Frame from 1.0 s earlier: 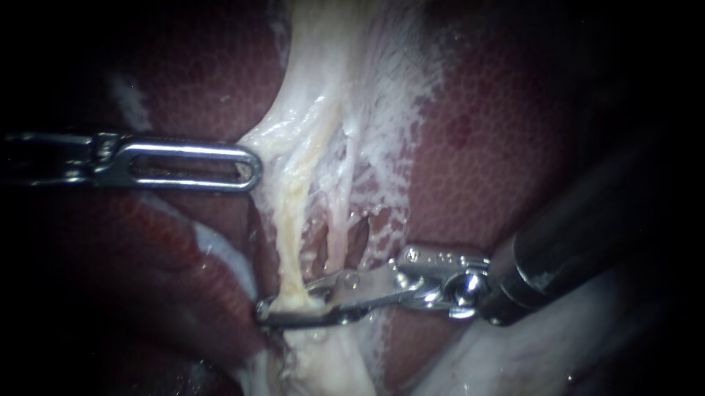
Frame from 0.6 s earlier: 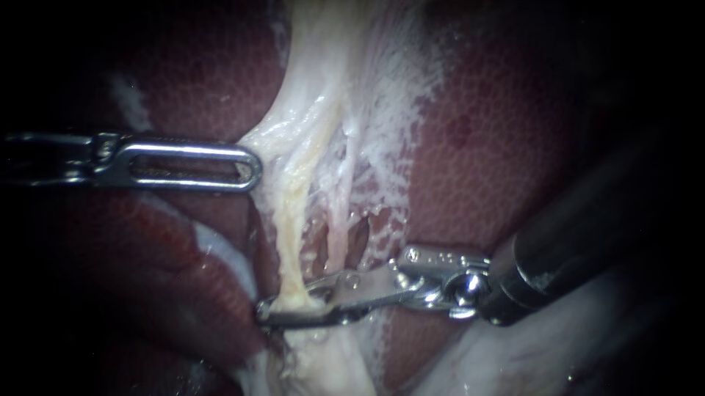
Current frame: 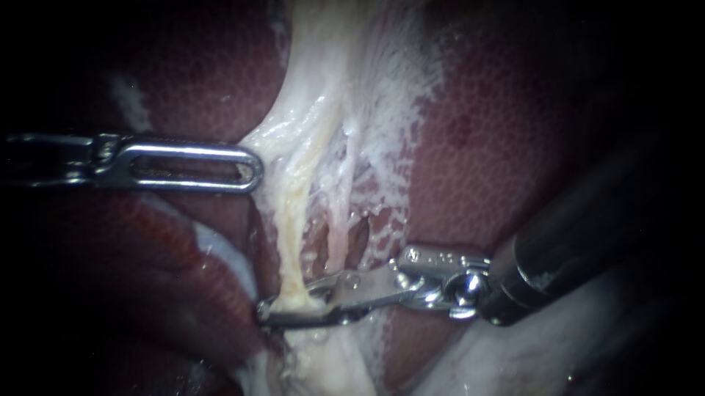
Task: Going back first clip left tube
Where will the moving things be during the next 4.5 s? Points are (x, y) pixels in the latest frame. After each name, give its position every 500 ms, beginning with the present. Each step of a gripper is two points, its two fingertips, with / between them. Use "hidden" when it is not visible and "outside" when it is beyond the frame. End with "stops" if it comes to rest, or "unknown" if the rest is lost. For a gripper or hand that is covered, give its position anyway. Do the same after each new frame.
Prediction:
white surgical clip: (295, 307) (306, 301) (310, 300) (310, 300) (311, 301) (313, 301) (316, 302) (322, 302) stops
pale gallbladder neck with duct: (306, 119) (308, 119) (308, 119) (309, 119) (310, 121) (311, 123) (315, 125) (322, 128) (327, 131) (329, 132)
left gripper: (262, 167)/(259, 175) (262, 167)/(259, 175) (262, 167)/(259, 175) (263, 169)/(260, 176) (264, 171)/(261, 178) (266, 173)/(263, 181) (275, 178)/(272, 186) (294, 190)/(291, 198) (306, 194)/(303, 202) (314, 194)/(311, 202)
right gripper: (259, 305)/(260, 320) (268, 289)/(270, 346) (267, 282)/(274, 346) (353, 236)/(364, 310) (427, 194)/(438, 274) (458, 174)/(466, 257) (455, 180)/(463, 264) stops

